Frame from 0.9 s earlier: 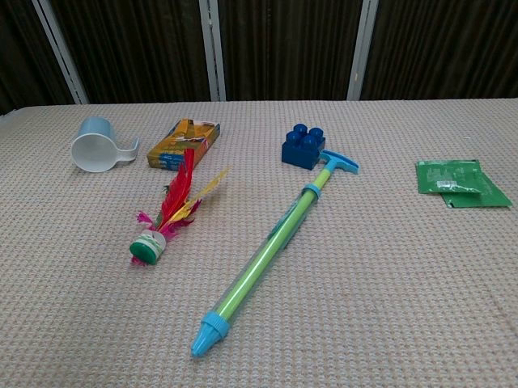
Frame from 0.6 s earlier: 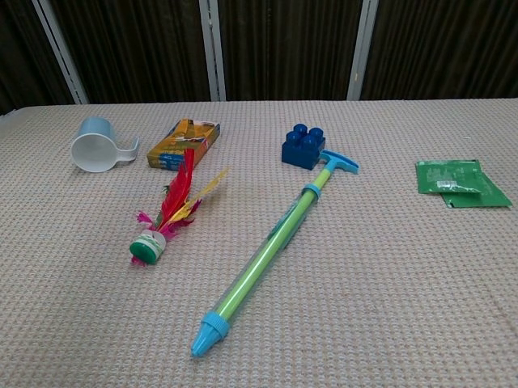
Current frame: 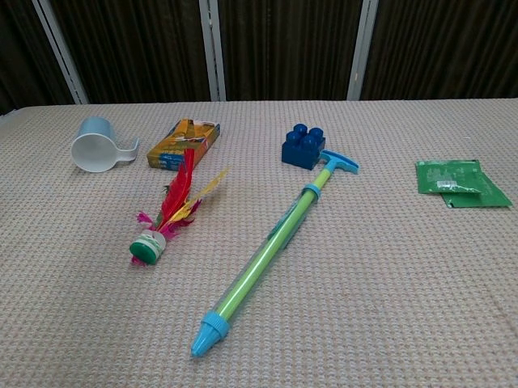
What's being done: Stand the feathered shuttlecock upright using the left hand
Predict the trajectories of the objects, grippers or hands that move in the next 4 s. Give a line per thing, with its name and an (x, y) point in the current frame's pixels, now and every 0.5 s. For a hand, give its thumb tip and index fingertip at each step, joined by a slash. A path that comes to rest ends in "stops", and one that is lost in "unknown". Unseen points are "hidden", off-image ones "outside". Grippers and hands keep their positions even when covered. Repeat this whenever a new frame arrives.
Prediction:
colorful feathered shuttlecock: (170, 210) (170, 210) (170, 210) (171, 210) (177, 212) (175, 204) (148, 208) (118, 221) (102, 226)
left robot hand: outside (114, 168)/(108, 167) (158, 178)/(150, 177) (167, 175)/(156, 169) (200, 183)/(187, 171) (204, 164)/(190, 154) (162, 160)/(169, 127) (130, 183)/(138, 106) outside

